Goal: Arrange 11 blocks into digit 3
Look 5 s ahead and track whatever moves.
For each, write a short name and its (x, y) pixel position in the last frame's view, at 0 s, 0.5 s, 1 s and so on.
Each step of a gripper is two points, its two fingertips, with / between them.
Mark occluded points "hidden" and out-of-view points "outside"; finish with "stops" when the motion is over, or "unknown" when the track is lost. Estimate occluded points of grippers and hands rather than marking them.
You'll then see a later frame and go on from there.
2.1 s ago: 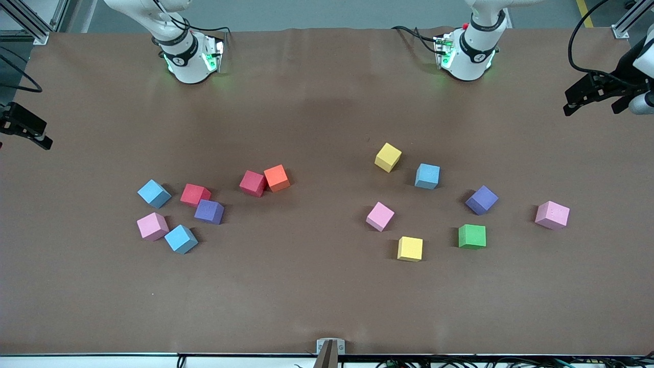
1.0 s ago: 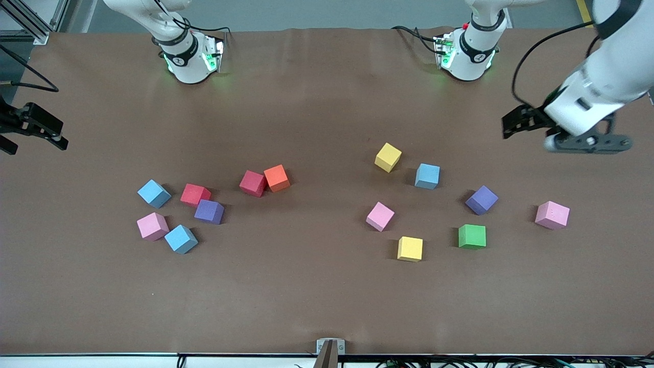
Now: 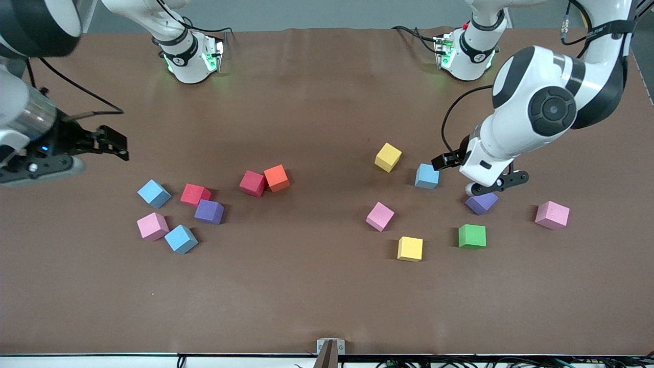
yellow block: (388, 157) (388, 157) (388, 157) (388, 157) (388, 159) (387, 161) (386, 162) (374, 163) (359, 164) (351, 159) (346, 152)
robot's left gripper: (438, 167)/(469, 158) (416, 172)/(441, 155) (391, 176)/(409, 154) (385, 166)/(399, 143) (384, 169)/(397, 146) (383, 169)/(395, 148) (383, 165)/(391, 152) (369, 170)/(378, 159) (355, 165)/(367, 156) (338, 158)/(353, 152) (338, 149)/(353, 145)
robot's right gripper: (86, 166)/(128, 157) (152, 184)/(188, 177) (198, 185)/(229, 184) (210, 196)/(240, 197) (225, 193)/(253, 196) (234, 187)/(261, 192) (235, 186)/(261, 192) (237, 186)/(262, 192) (246, 186)/(261, 189) (246, 185)/(260, 188) (241, 181)/(256, 184)

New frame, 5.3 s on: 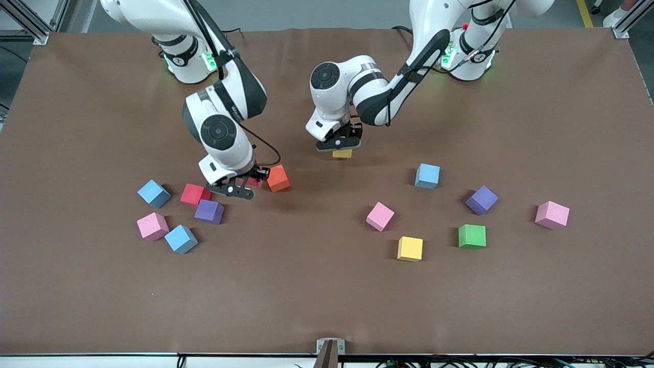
crimson block: (251, 177) (258, 157) (265, 140) (275, 138) (285, 137) (294, 131) (308, 132) (320, 136) stops
robot's left gripper: (335, 145)/(350, 143) (334, 137)/(349, 136) (336, 137)/(350, 136) (331, 138)/(352, 137) (329, 140)/(355, 137) (337, 151)/(365, 145) (374, 190)/(402, 177) (398, 208)/(423, 190) (389, 229)/(407, 207) (378, 230)/(393, 206) (374, 226)/(388, 203)
robot's right gripper: (242, 175)/(258, 178) (251, 152)/(265, 157) (260, 135)/(271, 144) (270, 133)/(275, 145) (281, 131)/(281, 144) (288, 124)/(289, 136) (305, 124)/(304, 137) (317, 130)/(315, 142) stops

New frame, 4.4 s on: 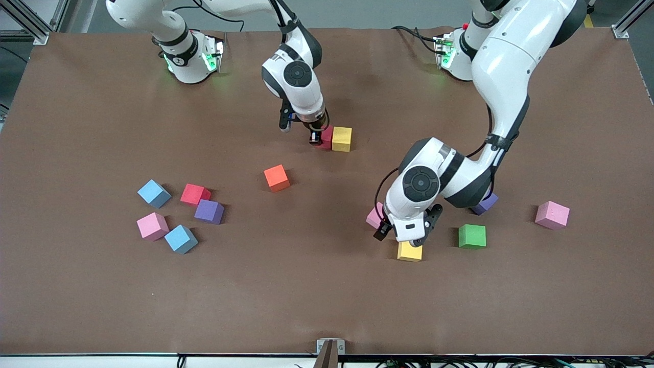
pink block: (380, 216) (380, 216) (380, 216) (380, 216) (371, 193) (366, 167) (363, 151) (361, 146) (360, 142) stops
robot's left gripper: (380, 232)/(395, 208) (374, 225)/(388, 202) (373, 227)/(386, 205) (376, 223)/(382, 208) (370, 203)/(371, 187) (365, 168)/(363, 153) (362, 154)/(361, 140) (361, 152)/(360, 138) (360, 149)/(359, 135) (358, 146)/(357, 132) (358, 149)/(356, 127)
robot's right gripper: (320, 130)/(319, 142) (321, 130)/(319, 142) (322, 126)/(320, 144) (320, 124)/(319, 146) (314, 117)/(314, 141) (283, 120)/(296, 143) (251, 141)/(278, 152) (252, 169)/(281, 165) (262, 184)/(288, 173) (268, 186)/(292, 173) (268, 186)/(291, 173)

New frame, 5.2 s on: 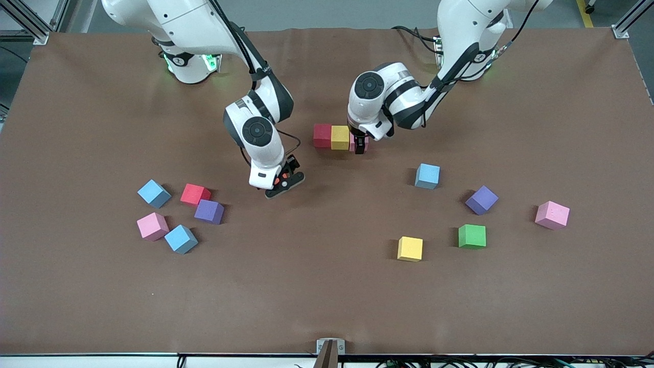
orange block: (277, 178) (277, 178) (281, 176) (303, 167) (318, 159) (322, 154) stops
robot's left gripper: (357, 149)/(356, 125) (354, 145)/(354, 121) (367, 153)/(368, 127) (397, 187)/(405, 160) (428, 213)/(442, 188) (453, 225)/(475, 205) (477, 232)/(502, 214) (486, 236)/(513, 222) (479, 234)/(508, 226) (478, 240)/(510, 237) (467, 236)/(497, 237)
robot's right gripper: (267, 186)/(290, 173) (269, 184)/(286, 175) (273, 182)/(290, 176) (298, 173)/(315, 170) (313, 164)/(330, 163) (315, 160)/(332, 158) (314, 158)/(330, 156) (313, 157)/(330, 156) (313, 157)/(330, 156) (313, 156)/(329, 154) (311, 153)/(337, 151)

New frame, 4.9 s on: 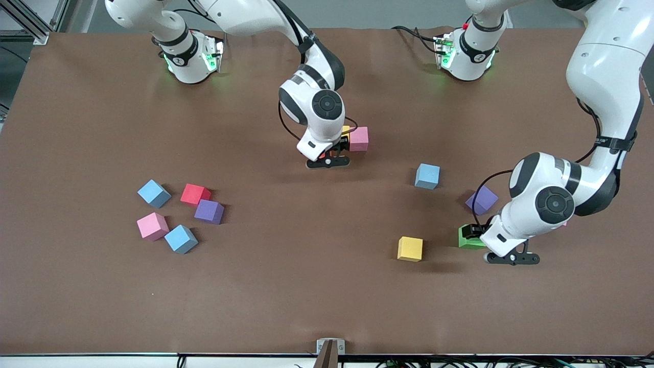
green block: (472, 236) (472, 236) (472, 236) (477, 237) (486, 236) (490, 223) (497, 216) (497, 213) stops
purple block: (209, 212) (209, 212) (209, 212) (209, 212) (209, 212) (209, 212) (209, 212) (209, 212) (231, 210) (261, 207) (297, 197)
robot's left gripper: (469, 236)/(499, 237) (464, 235)/(493, 238) (463, 237)/(491, 239) (466, 240)/(483, 241) (479, 240)/(499, 240) (484, 227)/(504, 225) (490, 221)/(510, 218) (492, 219)/(512, 214) stops
robot's right gripper: (311, 154)/(337, 151) (299, 164)/(326, 164) (250, 189)/(279, 191) (203, 205)/(232, 210) (183, 213)/(210, 218) (188, 210)/(214, 214) (191, 210)/(217, 214) (198, 212)/(217, 215) (207, 210)/(222, 212) (252, 206)/(269, 206) (293, 195)/(309, 195)

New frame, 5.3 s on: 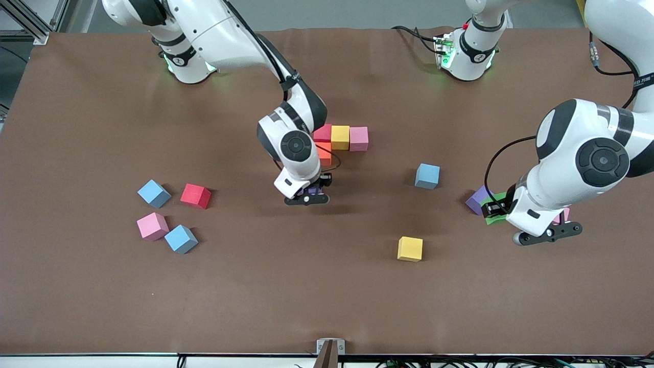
green block: (496, 209) (495, 208) (488, 206) (481, 204) (481, 203) (483, 202) (483, 201) (482, 200) (481, 199) stops
purple block: (312, 187) (320, 179) (321, 176) (322, 174) stops
robot's left gripper: (489, 214)/(510, 210) (489, 214)/(509, 210) (482, 212)/(502, 208) (473, 209)/(494, 206) (474, 207)/(494, 204) (476, 208)/(497, 204) (478, 206)/(499, 202) (477, 205)/(497, 199) (474, 204)/(494, 198) (474, 204)/(493, 198) (467, 202)/(486, 196)
robot's right gripper: (303, 188)/(319, 187) (311, 179)/(327, 178) (312, 178)/(327, 176) (313, 176)/(328, 174) (313, 176)/(328, 174) (313, 175)/(328, 173) stops

